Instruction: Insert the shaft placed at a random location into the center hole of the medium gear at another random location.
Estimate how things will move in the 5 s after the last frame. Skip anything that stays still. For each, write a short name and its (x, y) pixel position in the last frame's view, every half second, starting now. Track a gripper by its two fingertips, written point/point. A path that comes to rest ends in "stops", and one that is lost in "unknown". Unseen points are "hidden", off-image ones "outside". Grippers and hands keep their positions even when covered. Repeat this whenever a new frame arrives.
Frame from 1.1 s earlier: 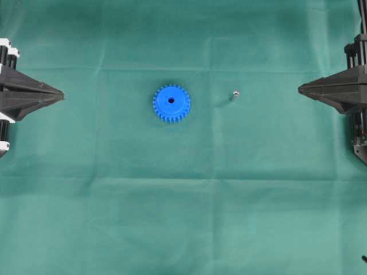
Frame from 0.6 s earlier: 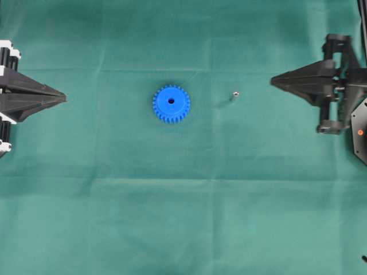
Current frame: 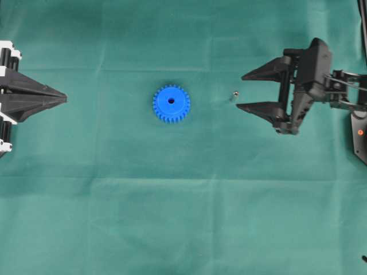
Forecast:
small metal shaft: (235, 96) (235, 96) (235, 95) (234, 92) (233, 85) (211, 87) (175, 93) (171, 93) (170, 95) stops
robot's left gripper: (50, 86)/(50, 90) (51, 87)/(50, 91) (52, 87)/(51, 91) (53, 88)/(52, 92) (53, 88)/(53, 93) (55, 89)/(54, 94) stops
robot's right gripper: (235, 106)/(240, 75) (231, 105)/(237, 78) (230, 96)/(232, 87) (231, 94)/(232, 89) (229, 84)/(230, 79) (205, 85)/(206, 80) (168, 92)/(169, 87) (165, 92)/(165, 87) (164, 95)/(165, 90) stops

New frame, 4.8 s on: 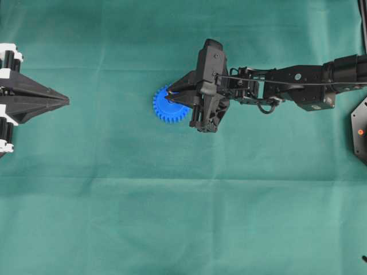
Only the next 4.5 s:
robot's right gripper: (163, 96)/(164, 91) (165, 99)/(166, 94) (166, 102)/(166, 97) (166, 102)/(166, 97) (163, 119)/(167, 88) (162, 116)/(166, 86) (165, 106)/(169, 72) (187, 112)/(191, 80) (210, 115)/(213, 82) (211, 115)/(214, 82)

